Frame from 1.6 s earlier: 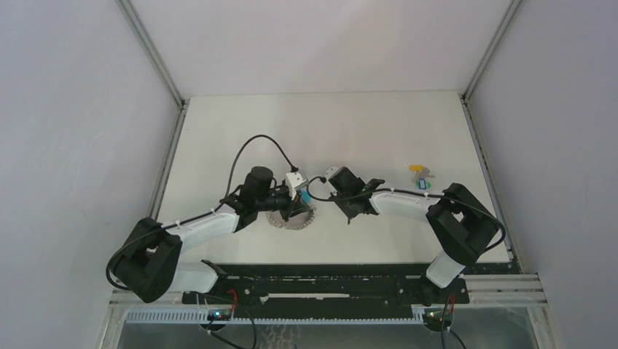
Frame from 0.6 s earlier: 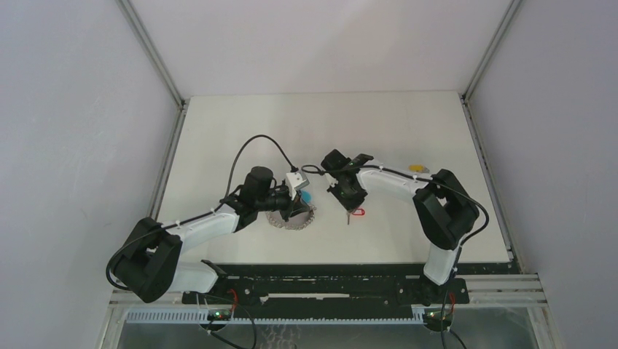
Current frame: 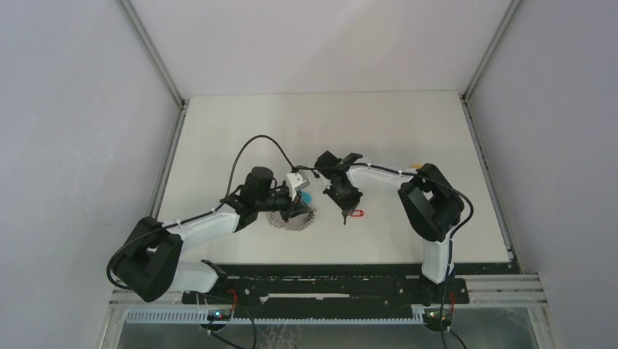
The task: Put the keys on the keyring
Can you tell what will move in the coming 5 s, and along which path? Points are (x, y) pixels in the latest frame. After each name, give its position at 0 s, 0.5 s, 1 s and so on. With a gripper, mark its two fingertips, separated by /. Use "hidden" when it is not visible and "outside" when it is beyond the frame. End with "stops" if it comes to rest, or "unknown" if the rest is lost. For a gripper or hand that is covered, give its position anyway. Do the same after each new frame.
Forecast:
key with red tag: (352, 215) (352, 215) (352, 215) (352, 215) (352, 215) (352, 215) (352, 215) (352, 215) (350, 211) (343, 201) (334, 203)
robot's right gripper: (350, 212)/(351, 212) (348, 209)/(352, 206) (352, 214)/(356, 212) (348, 209)/(351, 207) (346, 207)/(349, 205) (346, 206)/(349, 204) (349, 211)/(351, 209) (349, 211)/(351, 210) (349, 209)/(350, 209) (346, 198)/(347, 197) (334, 197)/(334, 196)

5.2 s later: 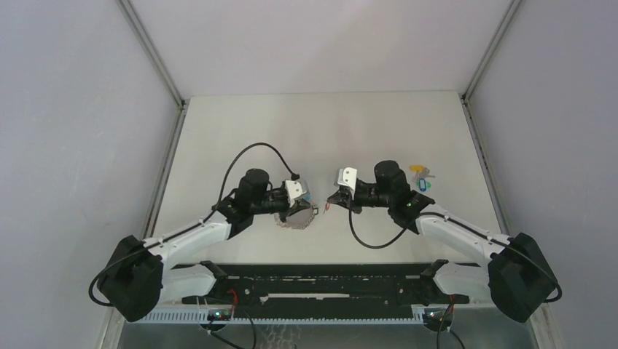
key with red tag: (327, 205) (323, 210) (322, 213) (322, 214) (322, 215) (322, 216) (322, 217) stops
robot's left gripper: (310, 206)/(310, 206) (312, 207)/(312, 207) (314, 211)/(314, 211) (314, 212)/(314, 212) (315, 213)/(315, 213) stops
robot's right gripper: (328, 199)/(328, 199) (323, 207)/(323, 207) (321, 208)/(321, 208) (322, 211)/(322, 211) (322, 211)/(322, 211) (322, 212)/(322, 211) (322, 213)/(322, 212) (322, 212)/(322, 212) (319, 213)/(319, 212) stops

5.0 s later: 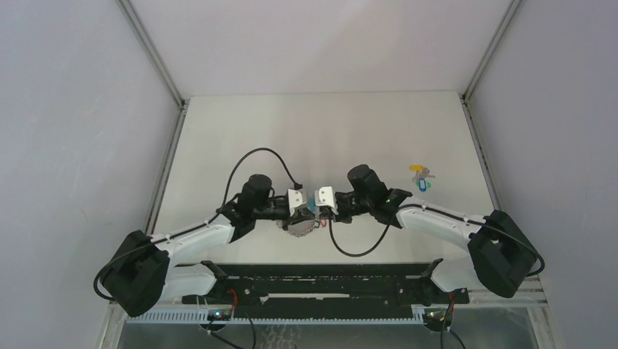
metal keyring disc with blue handle: (299, 218) (300, 216) (301, 212) (303, 211) (305, 209) (308, 212) (310, 214) (312, 215) (316, 213) (324, 216) (325, 215)
key with red tag: (322, 222) (320, 220) (318, 216) (319, 212) (321, 208) (323, 211) (323, 214) (324, 214) (329, 210) stops
robot's left gripper: (315, 217)/(315, 217) (315, 212)/(315, 212) (313, 207)/(313, 207) (313, 201)/(313, 201) (313, 199)/(313, 199) (316, 203)/(316, 203) (316, 205)/(316, 205) (316, 206)/(316, 206) (314, 202)/(316, 209) (314, 200)/(317, 209) (322, 203)/(323, 210)
robot's right gripper: (319, 218)/(319, 217) (319, 215)/(319, 214) (318, 212)/(318, 212) (318, 211)/(318, 209) (327, 206)/(328, 199) (323, 205)/(322, 201) (321, 205)/(321, 202) (320, 205)/(320, 203) (322, 201)/(322, 201) (326, 205)/(326, 204) (329, 203)/(329, 203)

